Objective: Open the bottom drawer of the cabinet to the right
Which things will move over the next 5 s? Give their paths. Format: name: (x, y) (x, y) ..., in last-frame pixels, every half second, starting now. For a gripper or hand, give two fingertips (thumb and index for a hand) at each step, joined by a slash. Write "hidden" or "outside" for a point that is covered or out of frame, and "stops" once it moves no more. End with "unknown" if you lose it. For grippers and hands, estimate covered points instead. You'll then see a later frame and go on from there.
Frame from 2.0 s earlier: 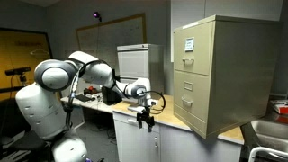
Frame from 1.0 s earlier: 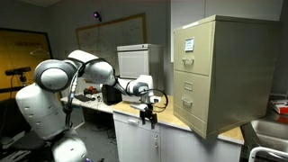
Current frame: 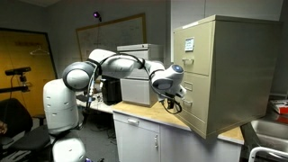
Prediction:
beige filing cabinet drawer: (190, 96) (190, 96) (190, 96) (190, 96) (190, 96) (190, 96) (190, 96) (190, 96) (188, 97) (186, 98) (182, 100)
human hand: (6, 126)/(5, 132) (9, 125)/(7, 131) (13, 124)/(11, 130) (12, 125)/(11, 130) (10, 127)/(8, 132) outside outside outside outside outside outside
gripper: (169, 109)/(166, 99) (181, 108)/(180, 97) (186, 109)/(186, 98) (185, 111)/(185, 101) (186, 105)/(185, 102) (186, 105)/(185, 102) (187, 106)/(186, 103) (186, 106)/(185, 103) (185, 107)/(184, 104) (180, 108)/(179, 105) (173, 110)/(172, 107)

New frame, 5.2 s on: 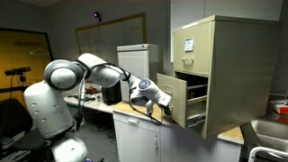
beige filing cabinet drawer: (181, 100) (177, 102) (174, 103) (172, 104) (172, 104) (170, 105) (168, 106) stops
gripper: (170, 111)/(169, 108) (162, 114)/(161, 110) (154, 116)/(153, 112) (152, 117)/(150, 112) (153, 120)/(151, 111) (152, 122)/(149, 111) (143, 124)/(141, 112) (138, 124)/(138, 112) (136, 123)/(137, 111) (136, 123)/(137, 111) (135, 120)/(135, 109)

